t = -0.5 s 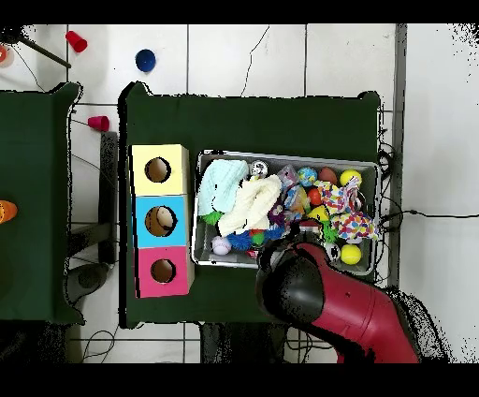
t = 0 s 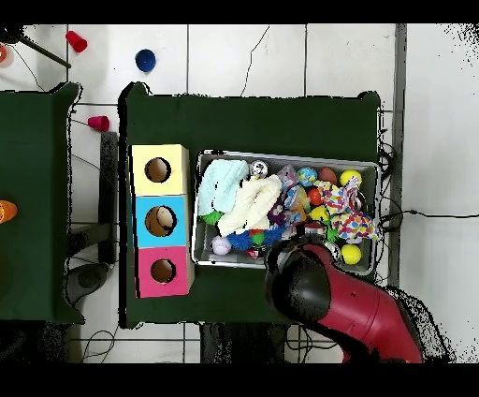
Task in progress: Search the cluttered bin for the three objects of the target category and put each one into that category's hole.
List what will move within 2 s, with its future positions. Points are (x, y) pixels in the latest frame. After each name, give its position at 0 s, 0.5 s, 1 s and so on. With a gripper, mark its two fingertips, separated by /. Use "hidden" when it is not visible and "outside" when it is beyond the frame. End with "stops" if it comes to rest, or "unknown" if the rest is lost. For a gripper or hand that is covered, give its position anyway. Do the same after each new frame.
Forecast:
robot gripper: (296, 231)/(317, 233) (287, 234)/(306, 237) (279, 240)/(299, 242) (288, 243)/(308, 244) (301, 244)/(320, 246)

